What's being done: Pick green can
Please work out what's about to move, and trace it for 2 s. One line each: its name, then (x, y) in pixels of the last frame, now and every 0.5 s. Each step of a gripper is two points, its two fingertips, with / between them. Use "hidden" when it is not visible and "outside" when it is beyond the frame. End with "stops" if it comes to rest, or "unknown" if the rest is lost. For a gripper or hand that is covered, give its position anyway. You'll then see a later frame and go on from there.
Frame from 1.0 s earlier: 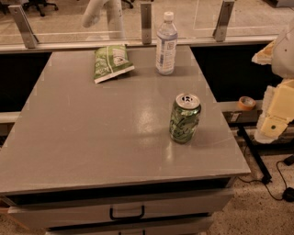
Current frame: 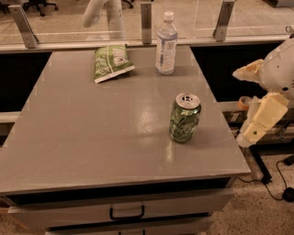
robot gripper: (233, 74)/(241, 143) (212, 83)/(219, 147) (195, 89)/(204, 148) (178, 96)/(182, 137) (166, 100)/(168, 125)

